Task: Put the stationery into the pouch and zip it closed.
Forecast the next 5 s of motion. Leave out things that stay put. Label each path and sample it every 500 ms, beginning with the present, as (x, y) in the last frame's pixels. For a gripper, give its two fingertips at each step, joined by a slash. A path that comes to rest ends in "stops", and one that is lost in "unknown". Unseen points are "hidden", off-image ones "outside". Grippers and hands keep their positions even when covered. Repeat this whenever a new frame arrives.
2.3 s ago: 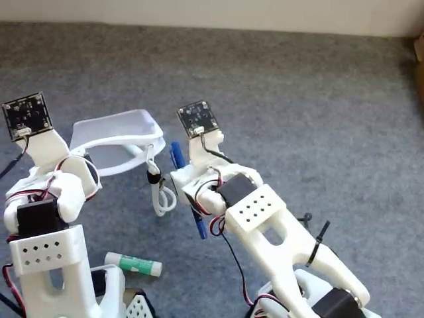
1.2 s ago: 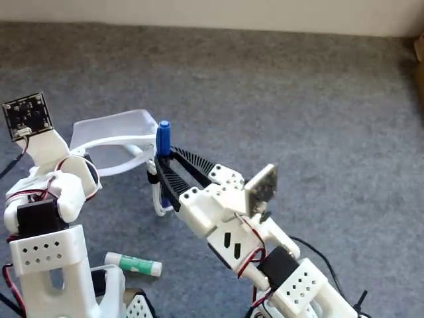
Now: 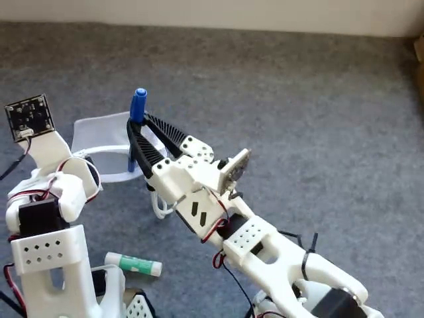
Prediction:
translucent white zipper pouch: (117, 146) (117, 149) (117, 151) (118, 149) (119, 144) (119, 144) (119, 144) (119, 144) (120, 144) (115, 139) (78, 144)
blue pen: (135, 129) (130, 141) (131, 158) (140, 164) (141, 167) (137, 167) (132, 166) (114, 152) (115, 152) (112, 142) (76, 146)
left gripper: (79, 157)/(85, 155) (80, 157)/(86, 155) (81, 158)/(87, 156) (81, 157)/(87, 156) (81, 157)/(87, 155) (81, 158)/(87, 156) (82, 159)/(88, 157) (82, 159)/(88, 157) (82, 159)/(88, 157) (81, 159)/(87, 157) (42, 167)/(48, 164)
right gripper: (129, 120)/(144, 113) (122, 134)/(136, 126) (124, 154)/(138, 146) (135, 163)/(149, 155) (138, 168)/(146, 160) (139, 171)/(152, 156) (142, 176)/(162, 150) (142, 176)/(160, 151) (133, 187)/(136, 182) (127, 168)/(131, 164) (125, 203)/(127, 197)

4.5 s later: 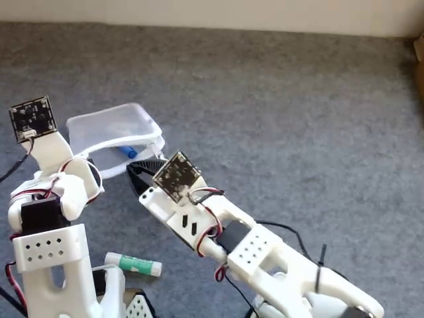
translucent white zipper pouch: (115, 139) (78, 144) stops
blue pen: (112, 142) (76, 146) stops
green and white glue stick: (133, 264) (133, 264) (133, 264) (133, 264) (134, 260) (146, 232) (171, 182) (193, 141) (204, 141) (209, 147) (207, 148)
left gripper: (81, 159)/(87, 157) (42, 167)/(48, 164) stops
right gripper: (127, 168)/(131, 164) (125, 203)/(127, 197) (126, 260)/(131, 244) (134, 275)/(139, 253) (134, 268)/(138, 253) (145, 240)/(150, 226) (169, 190)/(177, 177) (191, 149)/(202, 140) (199, 145)/(212, 138) (200, 145)/(215, 139) (199, 146)/(212, 140)

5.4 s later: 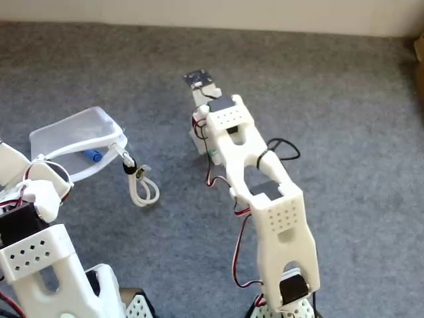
translucent white zipper pouch: (78, 144) (78, 144) (78, 144) (97, 141) (116, 140) (132, 145) (148, 150) (148, 150) (148, 149) (154, 154) (153, 153)
blue pen: (76, 146) (76, 146) (76, 146) (97, 144) (117, 144) (132, 150) (146, 156) (148, 152) (150, 152) (152, 158) (154, 158)
green and white glue stick: (209, 146) (199, 142) (170, 147) (161, 146) (154, 146) (152, 148) (150, 150) (142, 142) (152, 142) (150, 149) (148, 149)
left gripper: (42, 167)/(48, 164) (42, 167)/(48, 164) (42, 167)/(48, 164) (62, 162)/(68, 160) (79, 157)/(85, 155) (92, 155)/(98, 154) (104, 153)/(110, 152) (106, 151)/(112, 150) (108, 152)/(114, 151) stops
right gripper: (201, 145)/(214, 139) (191, 142)/(205, 136) (162, 150)/(176, 142) (152, 150)/(168, 141) (143, 150)/(162, 141) (140, 152)/(159, 142) (137, 154)/(156, 143) (129, 144)/(148, 133) (127, 146)/(160, 129) (132, 148)/(156, 140) (131, 148)/(155, 134)

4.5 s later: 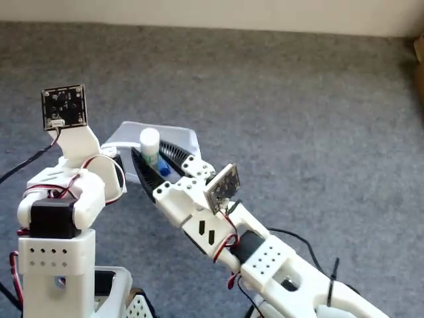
translucent white zipper pouch: (154, 154) (153, 153) (152, 152) (152, 152) (153, 154) (153, 155) (153, 155) (148, 148) stops
left gripper: (109, 152)/(115, 152) (110, 152)/(116, 152) (110, 152)/(116, 152) (110, 153)/(116, 152) (111, 153)/(117, 153) (111, 154)/(117, 154) (111, 154)/(117, 154) (104, 151)/(109, 149) stops
right gripper: (132, 148)/(156, 140) (131, 148)/(155, 134) (130, 148)/(154, 128) (133, 151)/(156, 127) (150, 164)/(173, 141) (168, 178)/(190, 155) (181, 191)/(203, 169) (176, 206)/(195, 183) (173, 204)/(189, 184) (179, 193)/(192, 181) (182, 190)/(195, 179)

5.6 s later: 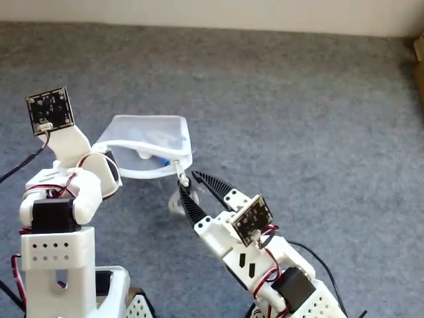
translucent white zipper pouch: (146, 146) (146, 146) (146, 146) (146, 146) (148, 147) (172, 140) (210, 129) (230, 154) (237, 151) (240, 151) (242, 150)
blue pen: (150, 153) (150, 153) (150, 153) (150, 153) (151, 155) hidden hidden (247, 159) (249, 156) (252, 156) (255, 155)
green and white glue stick: (143, 145) (143, 145) (143, 145) (143, 145) (141, 144) (166, 137) (208, 126) (243, 156) (251, 152) (255, 151) (258, 153)
left gripper: (101, 150)/(107, 149) (101, 150)/(107, 149) (101, 150)/(107, 149) (101, 150)/(107, 149) (103, 152)/(109, 150) (139, 144)/(153, 152) (197, 131)/(227, 154) (178, 126)/(209, 140) (170, 138)/(193, 168) (188, 154)/(198, 189) (204, 161)/(207, 198)
right gripper: (179, 182)/(192, 171) (178, 186)/(191, 176) (176, 184)/(188, 173) (174, 182)/(186, 172) (177, 191)/(185, 183) (183, 201)/(189, 193) (190, 209)/(195, 199) (200, 201)/(206, 195) (221, 184)/(231, 180) (227, 180)/(237, 176) (231, 180)/(240, 176)

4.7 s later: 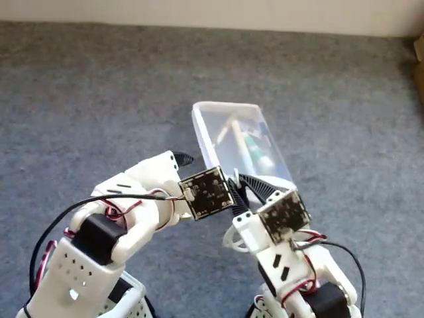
translucent white zipper pouch: (241, 150) (243, 150) (242, 151) (241, 151) (242, 144) (238, 139) (226, 124) (222, 119) stops
blue pen: (254, 156) (256, 155) (257, 155) (255, 151) (252, 142) (251, 140) hidden hidden hidden hidden hidden
green and white glue stick: (256, 151) (259, 154) (259, 155) (258, 150) (257, 140) (250, 134) (236, 118) (232, 111) stops
left gripper: (195, 160)/(200, 197) (210, 161)/(212, 199) (220, 164)/(221, 198) (224, 166)/(226, 190) (224, 165)/(225, 182) (218, 159)/(218, 169) (200, 143)/(203, 149) (195, 139)/(198, 144) stops
right gripper: (230, 178)/(239, 174) (232, 181)/(241, 177) (230, 186)/(238, 182) (228, 189)/(235, 185) (242, 176)/(249, 173) (260, 158)/(267, 156) (233, 175)/(250, 162) (204, 186)/(227, 165) (201, 182)/(221, 163) (206, 174)/(222, 160) (212, 167)/(223, 158)

